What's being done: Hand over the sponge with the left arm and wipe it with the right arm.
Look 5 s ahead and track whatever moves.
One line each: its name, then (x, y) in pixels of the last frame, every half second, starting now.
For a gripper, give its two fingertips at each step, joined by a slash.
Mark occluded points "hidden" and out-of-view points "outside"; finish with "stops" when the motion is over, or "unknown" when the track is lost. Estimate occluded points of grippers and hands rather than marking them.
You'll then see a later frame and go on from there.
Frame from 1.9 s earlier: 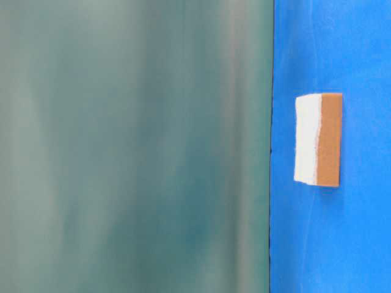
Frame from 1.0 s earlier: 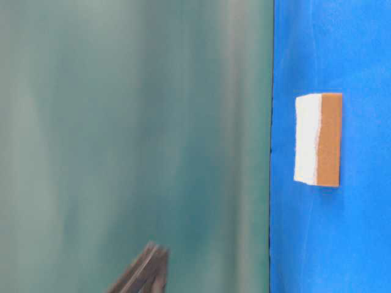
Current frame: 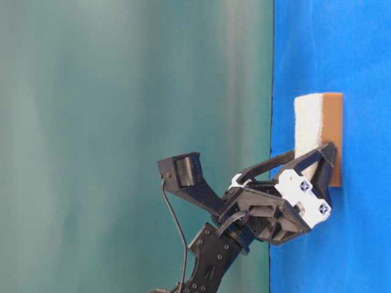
orange and white sponge: (318, 139) (318, 143) (261, 146) (216, 151) (217, 152) (219, 153) (221, 154) (225, 156) (224, 156) (220, 145) (233, 139)
left gripper: (334, 147)/(312, 150) (329, 158)/(315, 159) (271, 162)/(262, 162) (231, 171)/(223, 171) (233, 173)/(224, 173) (235, 175)/(226, 174) (236, 176)/(228, 175) (237, 177)/(229, 176) (237, 177)/(229, 175) (205, 212)/(195, 200) (163, 261)/(153, 250)
right gripper: outside outside outside outside outside (138, 81)/(144, 74) (175, 112)/(180, 106) (229, 144)/(228, 134) (226, 143)/(225, 136) (220, 130)/(220, 124) (232, 121)/(230, 116)

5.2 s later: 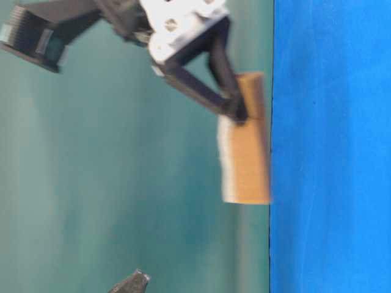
orange and white sponge: (244, 139) (364, 130) (363, 126) (320, 114) (346, 119) (379, 142) (385, 149) (379, 138) (373, 127) (365, 122) (353, 123)
right gripper: (243, 121)/(239, 116) (362, 115)/(354, 111) (365, 114)/(356, 109) (317, 105)/(311, 101) (355, 107)/(345, 104) (387, 111)/(382, 107) (389, 111)/(387, 107) (385, 108)/(380, 105) (382, 106)/(373, 103) (371, 106)/(362, 103) (355, 109)/(347, 105)

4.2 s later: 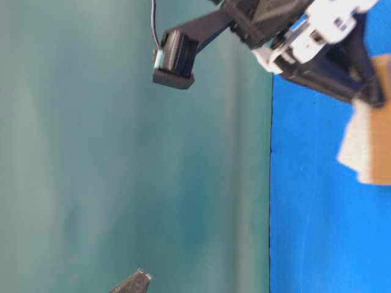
orange and white sponge: (371, 122) (360, 123) (349, 123) (341, 124) (347, 123) (354, 121) stops
right gripper: (380, 104)/(370, 102) (364, 107)/(355, 104) (349, 110)/(341, 106) (339, 113)/(331, 108) (354, 112)/(336, 107) (369, 110)/(340, 106) (301, 100)/(287, 96) (233, 90)/(233, 85) (193, 84)/(201, 79) outside outside

